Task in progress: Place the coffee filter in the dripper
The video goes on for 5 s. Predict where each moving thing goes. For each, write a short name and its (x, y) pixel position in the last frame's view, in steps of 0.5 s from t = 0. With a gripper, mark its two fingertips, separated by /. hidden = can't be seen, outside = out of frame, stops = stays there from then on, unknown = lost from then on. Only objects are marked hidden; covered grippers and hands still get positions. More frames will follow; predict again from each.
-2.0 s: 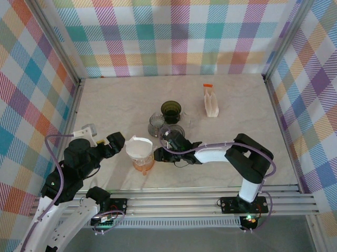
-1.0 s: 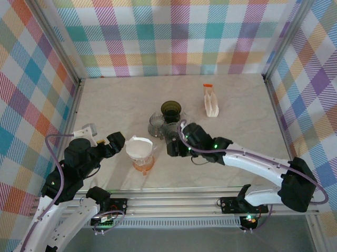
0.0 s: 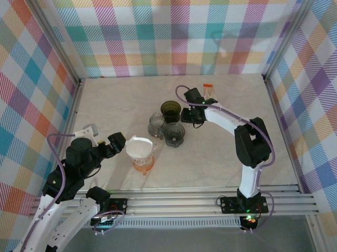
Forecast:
clear glass server: (183, 120) (193, 132) (191, 147) (182, 163) stops
smoky grey dripper: (174, 135) (174, 135) (174, 135) (174, 135) (174, 135) (174, 135) (174, 135) (176, 133) (182, 129) (185, 135) (181, 151)
robot's right gripper: (185, 118)/(192, 119) (197, 126)/(199, 127) (201, 160)/(203, 160) (186, 172)/(188, 171) (182, 172)/(192, 167) (178, 148)/(191, 146) (179, 135)/(190, 135) (182, 133)/(184, 133) (194, 123)/(195, 123) (194, 134)/(194, 134) (189, 147)/(190, 147)

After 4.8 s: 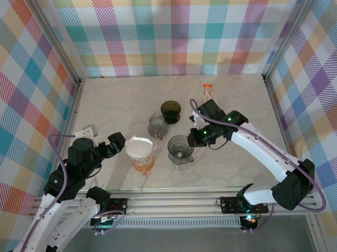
white paper coffee filter: (211, 103) (211, 103) (211, 103) (211, 103) (211, 103) (211, 103) (211, 103) (211, 103) (211, 103) (210, 100) (210, 93)
robot's left gripper: (105, 142)/(121, 134) (105, 142)/(121, 134) (104, 142)/(121, 135) (104, 142)/(121, 135) (105, 142)/(121, 135) (106, 142)/(122, 134) (108, 142)/(125, 134) (109, 141)/(126, 134) (109, 141)/(126, 134) (109, 141)/(127, 134) (113, 140)/(130, 133)
robot's right gripper: (189, 144)/(189, 144) (189, 146)/(190, 146) (189, 147)/(189, 147) (184, 149)/(195, 148) (192, 129)/(203, 129) (207, 98)/(213, 99) (206, 88)/(210, 88) (206, 88)/(210, 88) (206, 90)/(209, 90) (206, 91)/(207, 91) (211, 77)/(211, 77)

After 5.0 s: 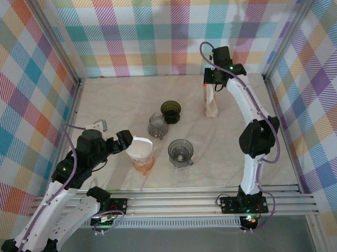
white paper coffee filter: (210, 93) (209, 104) (195, 132) (186, 149) (183, 149) (180, 148) stops
robot's left gripper: (113, 140)/(129, 133) (125, 132)/(140, 129) (141, 135)/(155, 136) (142, 136)/(156, 138) (145, 137)/(159, 139) (148, 138)/(161, 140) (161, 141)/(171, 144) (160, 144)/(169, 146) (163, 146)/(170, 148) (164, 147)/(170, 148) (166, 148)/(169, 149)
robot's right gripper: (211, 77)/(211, 77) (210, 90)/(210, 90) (190, 124)/(190, 123) (179, 131)/(180, 131) (175, 134)/(178, 133) (171, 127)/(184, 124) (183, 135)/(194, 133) (184, 139)/(189, 137) (185, 141)/(185, 141) (186, 142)/(187, 142) (188, 143)/(188, 143)

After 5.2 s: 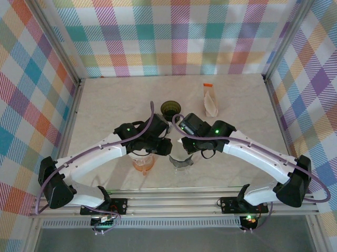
robot's right gripper: (187, 144)/(190, 143) (188, 145)/(190, 144) (189, 145)/(190, 145) (188, 145)/(190, 145) (183, 147)/(195, 143) (182, 153)/(193, 150) (182, 155)/(193, 152) (182, 155)/(193, 152) (181, 154)/(193, 151) stops

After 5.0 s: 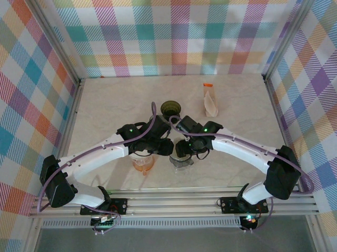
robot's left gripper: (167, 148)/(170, 149) (167, 148)/(171, 149) (167, 148)/(170, 149) (166, 148)/(172, 149) (165, 147)/(173, 149) (159, 138)/(173, 141) (129, 134)/(149, 135) (121, 141)/(141, 140) stops
robot's right gripper: (181, 152)/(193, 149) (184, 147)/(197, 145) (189, 149)/(203, 147) (190, 144)/(203, 142) (191, 143)/(205, 140) (197, 142)/(212, 139) (203, 163)/(215, 160) (194, 175)/(203, 171) (187, 178)/(195, 172) (184, 177)/(192, 170) (184, 177)/(192, 171)

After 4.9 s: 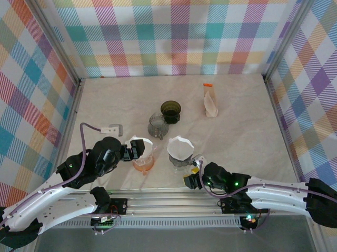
clear glass server: (181, 161) (181, 161) (181, 161) (181, 161) (181, 161) (181, 160) (183, 158) (184, 156) (184, 155) (186, 154) (189, 152)
smoky grey dripper: (181, 153) (180, 152) (180, 152) (180, 152) (180, 151) (181, 149) (183, 147) (183, 145) (184, 144) (186, 143) (189, 142)
white paper coffee filter: (181, 149) (180, 148) (180, 148) (180, 147) (180, 146) (181, 144) (182, 142) (182, 140) (183, 139) (186, 139) (189, 138)
robot's right gripper: (183, 177)/(191, 171) (185, 174)/(192, 169) (186, 173)/(191, 169) (186, 171)/(191, 168) (187, 169)/(192, 166) (189, 165)/(193, 163) (191, 162)/(196, 160) (194, 157)/(199, 156) (196, 153)/(200, 151) (199, 148)/(204, 148) (202, 146)/(207, 145)

